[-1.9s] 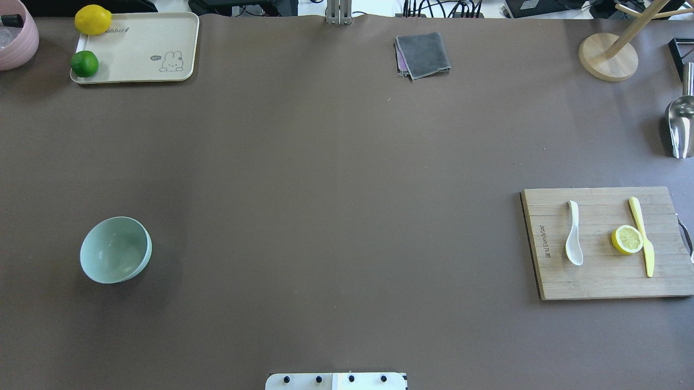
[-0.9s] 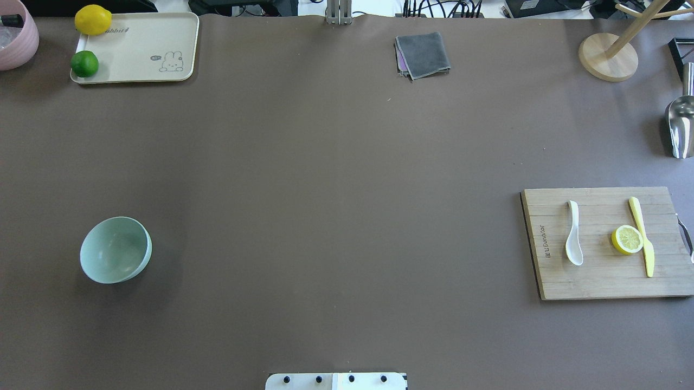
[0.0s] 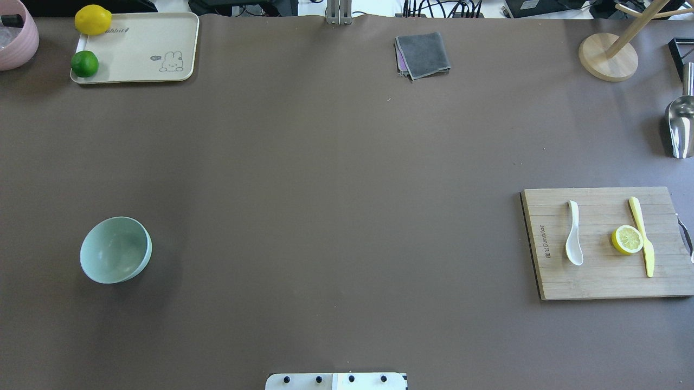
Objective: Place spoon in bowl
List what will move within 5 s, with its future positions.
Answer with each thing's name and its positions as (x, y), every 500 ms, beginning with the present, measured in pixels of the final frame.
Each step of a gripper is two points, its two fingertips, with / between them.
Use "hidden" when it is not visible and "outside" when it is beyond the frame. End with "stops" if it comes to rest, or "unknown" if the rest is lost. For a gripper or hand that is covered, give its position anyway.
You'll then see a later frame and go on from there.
pale green bowl: (116, 250) (116, 250) (116, 250) (116, 250) (116, 250) (116, 250) (117, 250) (133, 242) (203, 207) (281, 199) (320, 195)
robot's left gripper: outside outside outside outside/(28, 194) (43, 217)/(82, 227) (65, 232)/(99, 243) (84, 241)/(100, 247) (103, 238)/(105, 239) (174, 204)/(175, 204) (254, 197)/(256, 198) (289, 195)/(291, 195)
robot's right gripper: outside outside outside outside outside outside outside outside (680, 160)/outside (620, 171)/(658, 171) (576, 191)/(613, 190)

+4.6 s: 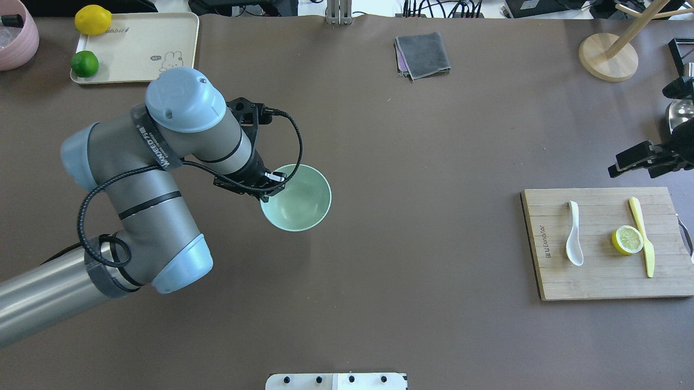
pale green bowl: (296, 198) (323, 197) (335, 207) (340, 210) stops
white soup spoon: (574, 235) (574, 235) (574, 235) (574, 235) (574, 235) (573, 235) (571, 231) (554, 223) (485, 205) (407, 206) (355, 202)
robot's left gripper: (264, 197)/(265, 197) (293, 198)/(295, 198) (306, 208)/(308, 208) (312, 213)/(313, 213) (309, 212)/(322, 213) (301, 208)/(330, 210) (261, 189)/(293, 190) (157, 168)/(190, 175) (55, 167)/(85, 180) (13, 167)/(43, 184) (12, 167)/(42, 185)
robot's right gripper: (609, 174)/(647, 174) (572, 194)/(609, 193) (560, 204)/(597, 205) (562, 209)/(598, 211) (562, 215)/(594, 218) (565, 221)/(586, 222) (571, 221)/(574, 221) (555, 209)/(558, 209) (483, 188)/(487, 189) (400, 186)/(403, 187) (349, 180)/(353, 181)

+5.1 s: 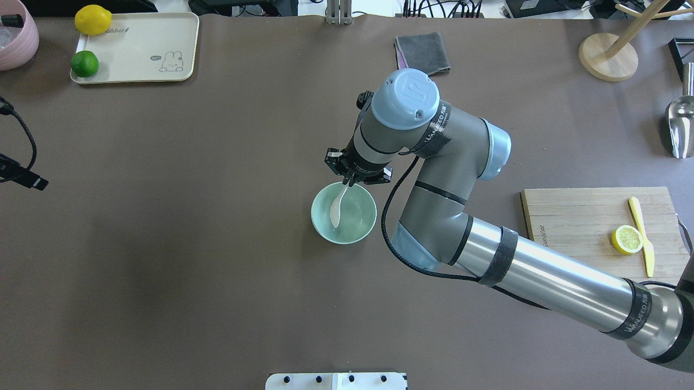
robot's left gripper: (13, 167)/(43, 185) (15, 166)/(46, 183) outside/(24, 172) outside outside outside outside outside outside outside outside
robot's right gripper: (346, 181)/(350, 182) (340, 176)/(365, 184) (428, 150)/(468, 163) (566, 135)/(607, 136) (689, 148)/outside outside outside outside outside outside outside

